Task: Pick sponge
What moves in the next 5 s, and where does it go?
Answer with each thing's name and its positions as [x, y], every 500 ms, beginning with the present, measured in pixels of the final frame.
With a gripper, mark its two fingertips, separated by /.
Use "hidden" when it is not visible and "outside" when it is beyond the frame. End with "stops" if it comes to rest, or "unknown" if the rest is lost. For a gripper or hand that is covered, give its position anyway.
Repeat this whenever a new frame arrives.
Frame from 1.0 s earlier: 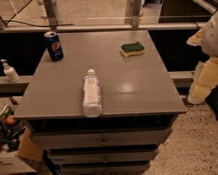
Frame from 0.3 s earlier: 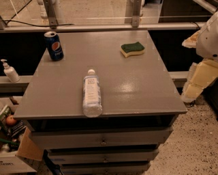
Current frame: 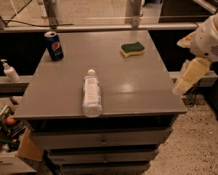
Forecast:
robot gripper: [176, 92]/[178, 43] [167, 80]/[172, 39] [157, 70]/[166, 34] [156, 70]/[165, 35] [150, 66]/[160, 33] [142, 61]/[153, 31] [136, 59]/[149, 34] [132, 57]/[146, 38] [127, 56]/[140, 41] [130, 54]/[137, 44] [132, 51]/[137, 42]

